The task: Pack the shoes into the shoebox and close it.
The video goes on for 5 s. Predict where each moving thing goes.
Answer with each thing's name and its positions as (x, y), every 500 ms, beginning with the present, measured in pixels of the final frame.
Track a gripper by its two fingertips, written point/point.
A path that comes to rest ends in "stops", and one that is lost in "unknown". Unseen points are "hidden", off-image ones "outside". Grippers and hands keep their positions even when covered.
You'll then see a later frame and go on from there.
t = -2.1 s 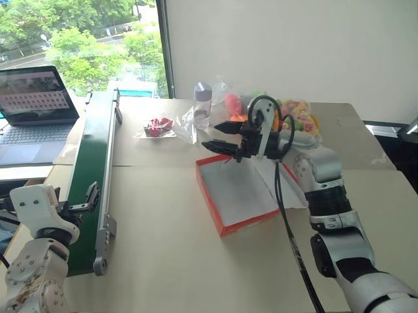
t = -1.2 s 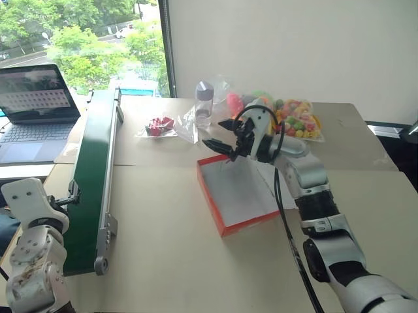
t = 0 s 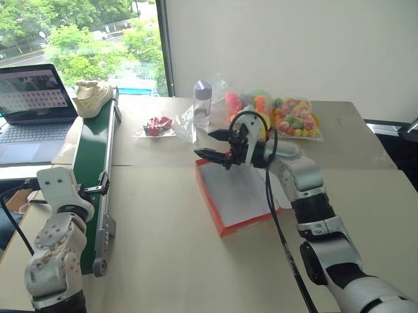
cream white shoe: (94, 99) (90, 117) (86, 136) (83, 155) (81, 156) (77, 158) (72, 158) (74, 155) (76, 153) (152, 100) (181, 97)
left gripper: (68, 175)/(104, 172) (63, 177)/(98, 175) (57, 180)/(90, 178) (51, 183)/(82, 181) (68, 175)/(97, 176) (71, 171)/(98, 172) (69, 170)/(93, 170) (77, 165)/(94, 165) (86, 160)/(95, 160) (155, 115)/(165, 116) (181, 112)/(193, 114)
right gripper: (194, 151)/(208, 134) (193, 152)/(207, 135) (193, 153)/(207, 136) (192, 155)/(206, 138) (192, 154)/(207, 137) (192, 156)/(206, 139) (191, 158)/(205, 140) (191, 157)/(205, 140) (190, 156)/(204, 139) (209, 80)/(213, 85) (218, 67)/(223, 83)

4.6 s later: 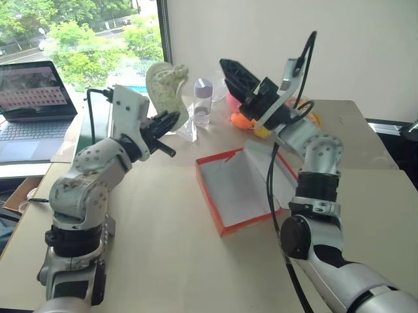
cream white shoe: (167, 96) (184, 97) (202, 97) (215, 98) (218, 98) (231, 94) (243, 127) (251, 172) (253, 180) (250, 181) (245, 184)
left gripper: (168, 112)/(180, 113) (184, 112)/(196, 114) (200, 112)/(213, 115) (213, 114)/(225, 118) (208, 124)/(220, 130) (195, 126)/(207, 135) (193, 141)/(202, 155) (195, 160)/(202, 176) (195, 161)/(203, 178) (197, 162)/(204, 179) (193, 157)/(201, 172)
right gripper: (220, 60)/(225, 80) (218, 69)/(222, 84) (216, 78)/(220, 87) (213, 89)/(216, 94) (208, 102)/(213, 104) (222, 104)/(227, 102) (238, 139)/(242, 135) (248, 179)/(253, 175) (249, 187)/(254, 177) (240, 184)/(249, 161) (230, 164)/(244, 144)

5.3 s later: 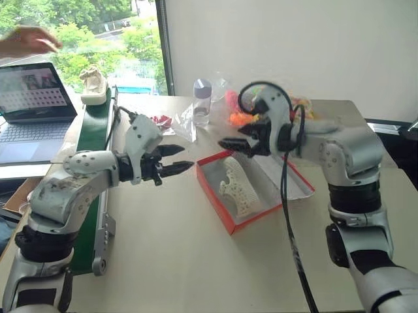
cream white shoe: (94, 86) (95, 102) (89, 122) (83, 146) (80, 172) (89, 164) (128, 107) (200, 98) (202, 103) (204, 108) (201, 117)
left gripper: (185, 149)/(195, 163) (101, 128)/(135, 132) (56, 149)/(93, 147) (52, 155)/(89, 153) (67, 158)/(93, 158) (88, 145)/(98, 145) (129, 83)/(138, 82) (206, 74)/(215, 72) (210, 79)/(219, 78) (215, 85)/(223, 84) (199, 95)/(217, 102)
right gripper: (218, 143)/(238, 130) (190, 136)/(206, 122) (185, 146)/(199, 130) (187, 146)/(202, 130) (192, 148)/(208, 132) (195, 136)/(209, 123) (203, 86)/(210, 89) (229, 59)/(235, 85) (224, 67)/(230, 86) (219, 76)/(224, 87) (214, 87)/(219, 92)

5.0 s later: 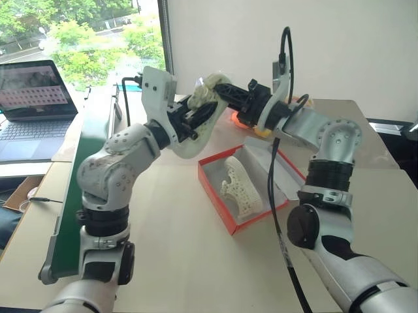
cream white shoe: (241, 187) (242, 187) (243, 187) (244, 187) (248, 188) (248, 189) (247, 190) (250, 187) stops
cream white shoe: (201, 117) (233, 142) (239, 170) (239, 184) (241, 186) (238, 189) (232, 191) stops
left gripper: (199, 95)/(217, 102) (173, 104)/(193, 115) (172, 110)/(192, 122) (170, 113)/(190, 125) (170, 116)/(191, 128) (173, 118)/(193, 131) (174, 120)/(194, 134) (175, 121)/(195, 135) (177, 123)/(195, 137) stops
right gripper: (214, 87)/(219, 92) (238, 112)/(243, 110) (237, 144)/(242, 141) (232, 160)/(237, 157) (231, 166)/(236, 162) (224, 172)/(229, 167) (218, 175)/(224, 168) (217, 174)/(230, 162) (223, 167)/(235, 159) (228, 171)/(238, 165) (233, 175)/(240, 171)

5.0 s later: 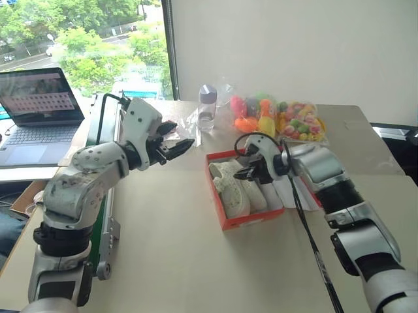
cream white shoe: (249, 186) (248, 185) (247, 184) (244, 183) (253, 183) (259, 186) (253, 183) (255, 184) (252, 182) (251, 181) hidden
cream white shoe: (231, 190) (228, 190) (225, 189) (222, 188) (232, 186) (239, 188) (234, 186) (235, 187) (233, 186) (231, 185) hidden
red shoebox with hinged lid: (254, 186) (252, 186) (249, 185) (246, 185) (258, 184) (265, 187) (259, 183) (261, 183) (264, 174) (250, 174) (246, 184)
left gripper: (177, 124)/(195, 140) (173, 134)/(190, 150) (172, 146)/(188, 163) (173, 170)/(185, 188) (180, 173)/(190, 193) (186, 171)/(191, 191) (190, 175)/(193, 196) (180, 173)/(184, 194) (179, 174)/(183, 194) (176, 176)/(180, 196) (172, 178)/(177, 198)
right gripper: (233, 175)/(240, 171) (225, 178)/(232, 174) (218, 184)/(225, 179) (215, 188)/(221, 183) (238, 179)/(243, 176) (290, 194)/(295, 193) (301, 220)/(305, 219) (298, 209)/(302, 208) (301, 177)/(306, 175) (272, 153)/(276, 151) (235, 168)/(239, 166)

